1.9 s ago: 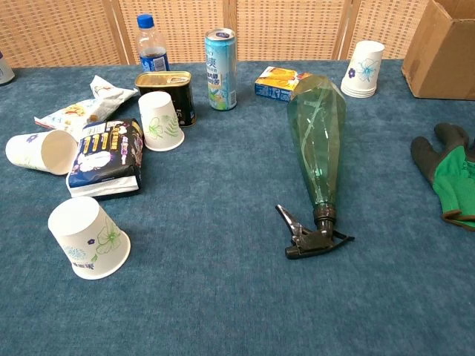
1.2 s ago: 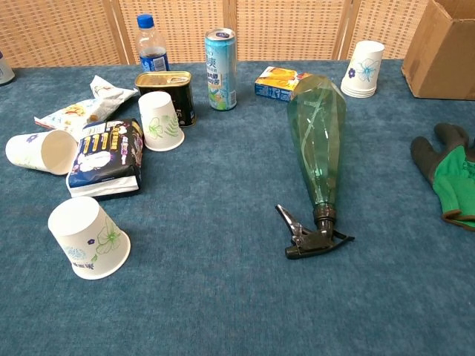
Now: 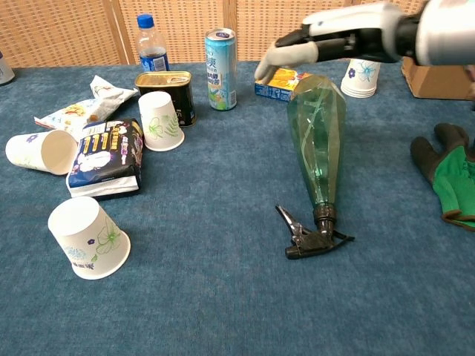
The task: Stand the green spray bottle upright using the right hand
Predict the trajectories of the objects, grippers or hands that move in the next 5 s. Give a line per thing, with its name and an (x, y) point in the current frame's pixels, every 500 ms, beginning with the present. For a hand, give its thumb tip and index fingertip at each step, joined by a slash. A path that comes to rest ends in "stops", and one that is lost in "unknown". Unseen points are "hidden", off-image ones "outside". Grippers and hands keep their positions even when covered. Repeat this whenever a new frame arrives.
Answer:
green spray bottle: (318, 157) (318, 157) (318, 156) (332, 153) (350, 152) (353, 152) (353, 152) (353, 152) (353, 152) (356, 158) (363, 164)
right robot hand: (266, 59)/(258, 82) (251, 71)/(252, 92) (278, 102)/(283, 106) (321, 97)/(327, 94) (368, 96)/(376, 94) (353, 76)/(348, 68) (358, 134)/(326, 104) (356, 186)/(309, 144) (344, 196)/(300, 156) (339, 202)/(309, 171) (335, 205)/(317, 176)

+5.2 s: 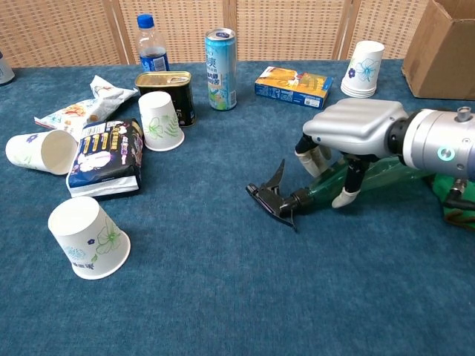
green spray bottle: (366, 166) (375, 139) (370, 89) (362, 72) (348, 64) (343, 66) (347, 67) (352, 68) (352, 67) (355, 66) (364, 67)
right robot hand: (333, 205)/(319, 177) (320, 157)/(309, 124) (314, 60)/(316, 25) (330, 17)/(327, 0) (323, 1)/(330, 0) (322, 10)/(335, 0) (329, 26)/(345, 4) (339, 36)/(354, 10) (342, 39)/(355, 10) (347, 38)/(359, 9) (354, 40)/(364, 10)

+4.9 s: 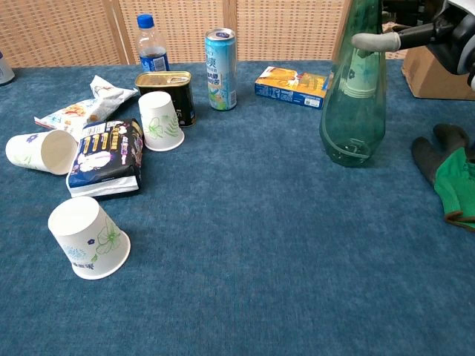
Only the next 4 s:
green spray bottle: (359, 66) (383, 72) (380, 70) stops
right robot hand: (352, 40)/(364, 9) (361, 41)/(363, 13) (363, 42)/(364, 12) (364, 47)/(359, 4) (373, 44)/(367, 0) (393, 46)/(396, 3) (440, 48)/(437, 8) outside outside

